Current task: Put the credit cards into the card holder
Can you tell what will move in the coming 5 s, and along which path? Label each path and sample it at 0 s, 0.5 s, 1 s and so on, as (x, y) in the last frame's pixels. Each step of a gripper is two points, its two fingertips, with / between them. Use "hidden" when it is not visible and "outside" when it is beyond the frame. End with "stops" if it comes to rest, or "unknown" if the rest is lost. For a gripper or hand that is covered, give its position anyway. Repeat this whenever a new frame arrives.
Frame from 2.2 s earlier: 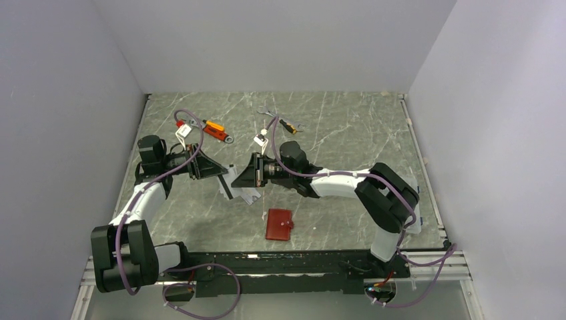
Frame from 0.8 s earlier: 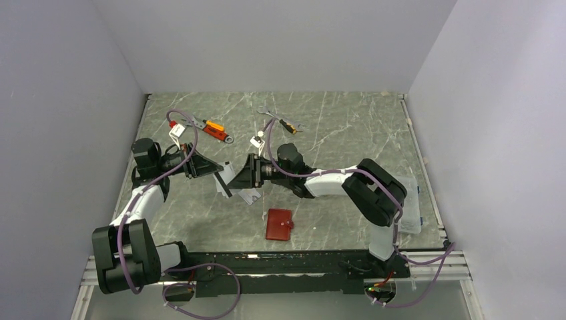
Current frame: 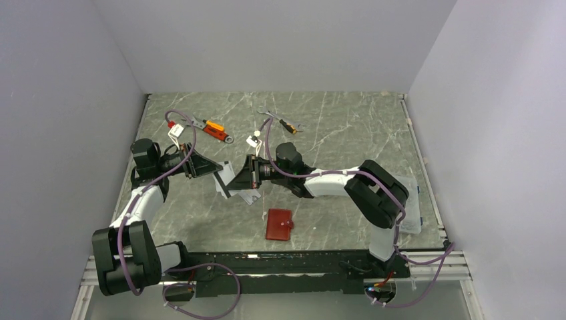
silver card with black stripe: (225, 179) (225, 179) (224, 178) (223, 177) (222, 175) (215, 162) (220, 165) (233, 173) (236, 178) (239, 184) (246, 190)
silver card with black stripe: (225, 181) (225, 181) (226, 180) (227, 178) (234, 175) (249, 183) (248, 189) (246, 195) stops
robot's left gripper: (221, 167)/(222, 167) (219, 166)/(219, 167) (218, 166)/(218, 166) (214, 168)/(214, 168) (211, 170)/(211, 170) (201, 160)/(201, 160) (211, 162)/(211, 162) (221, 167)/(221, 167) (226, 170)/(226, 170) (228, 180)/(228, 180) (227, 179)/(227, 179)
robot's right gripper: (227, 187)/(227, 187) (227, 187)/(228, 187) (226, 187)/(227, 187) (230, 183)/(231, 183) (237, 180)/(237, 180) (248, 190)/(249, 190) (251, 192)/(253, 193) (250, 185)/(262, 184) (258, 179)/(265, 170) (242, 185)/(247, 176) (237, 183)/(237, 183)

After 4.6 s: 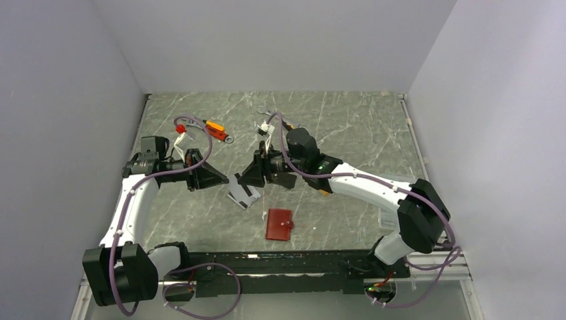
silver card with black stripe: (240, 186) (249, 191) (260, 199) (288, 220) (298, 225) hidden hidden hidden hidden hidden hidden
robot's left gripper: (228, 179)/(228, 179) (227, 178)/(227, 179) (226, 169)/(226, 187) (223, 162)/(235, 184) (253, 192)/(252, 220) (286, 212)/(275, 237) (296, 228)/(287, 244) (297, 233)/(289, 245) (291, 229)/(285, 238) (281, 214)/(277, 223) (291, 220)/(279, 241)
robot's right gripper: (238, 181)/(242, 175) (236, 185)/(236, 185) (258, 192)/(258, 192) (289, 219)/(290, 219) (300, 216)/(300, 216) (300, 215)/(300, 215) (302, 217)/(303, 217) (304, 218)/(305, 218) (306, 218)/(307, 218) stops

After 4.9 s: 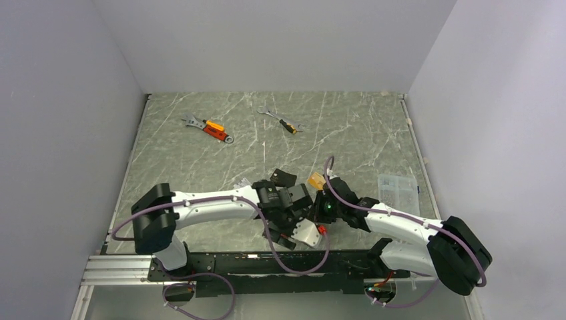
robot's left gripper: (289, 216)/(278, 237) (293, 223)/(281, 242) (302, 226)/(287, 243) (293, 231)/(285, 240) (290, 221)/(283, 229) (275, 201)/(271, 209) (267, 188)/(266, 200) (268, 188)/(270, 200) (269, 201)/(269, 201) stops

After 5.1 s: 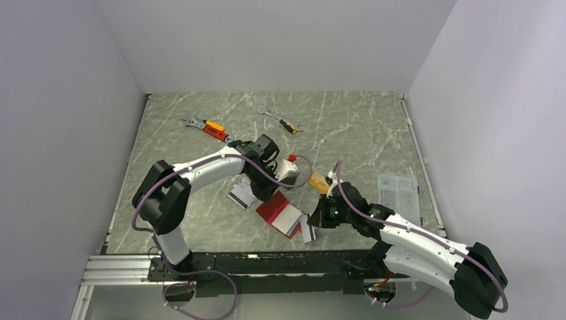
red card holder: (280, 214) (281, 214) (281, 215) (281, 215) (281, 215) (280, 216) (280, 216) (281, 219) (279, 223) (279, 228) (277, 228)
silver card with black stripe: (308, 228) (307, 230) (306, 232) (305, 233) (303, 232) (301, 230) (298, 226) (293, 221) (287, 221) (283, 223) (282, 226)
robot's left gripper: (269, 203)/(269, 203) (269, 203)/(269, 203) (269, 203)/(269, 203) (269, 203)/(269, 203) (269, 204)/(269, 204) (268, 204)/(268, 204) (268, 204)/(268, 204) (270, 206)/(270, 206) (264, 215)/(264, 215) (264, 218)/(265, 219) (259, 208)/(260, 214)
robot's right gripper: (308, 221)/(309, 221) (306, 226)/(306, 226) (306, 227)/(306, 227) (305, 225)/(305, 225) (303, 225)/(303, 225) (302, 224)/(302, 224) (298, 220)/(298, 220) (290, 215)/(290, 215) (285, 213)/(285, 213) (283, 216)/(283, 216) (282, 220)/(282, 220)

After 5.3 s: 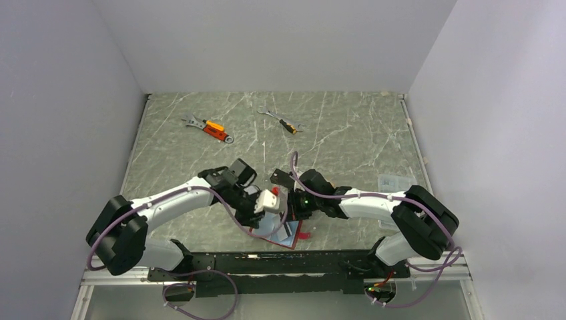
red card holder: (276, 229) (277, 230) (279, 228) (282, 226) (282, 225) (281, 223) (281, 223) (285, 223) stops
silver card with black stripe: (282, 226) (285, 226) (289, 223) (293, 223) (294, 224) (293, 226) (292, 223) stops
robot's left gripper: (260, 220)/(258, 227) (258, 235)/(256, 238) (261, 237)/(261, 237) (267, 235)/(267, 235) (269, 231)/(269, 231) (263, 230)/(263, 230) (258, 230)/(258, 230) (263, 233)/(263, 233) (266, 231)/(266, 232) (263, 189)/(259, 216) (258, 184)/(259, 210)
robot's right gripper: (282, 220)/(282, 220) (283, 219)/(283, 219) (286, 216)/(287, 216) (291, 220)/(291, 220) (294, 220)/(294, 220) (291, 220)/(291, 220) (293, 216)/(293, 216) (295, 210)/(296, 210) stops

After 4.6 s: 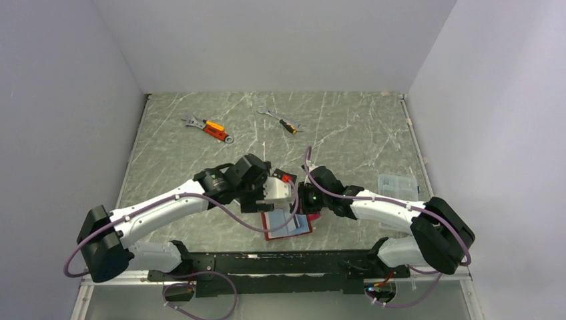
robot's left gripper: (256, 175)/(258, 202) (265, 195)/(261, 221) (278, 211)/(267, 231) (272, 223)/(264, 234) (270, 226)/(266, 233) (269, 228)/(267, 232) stops

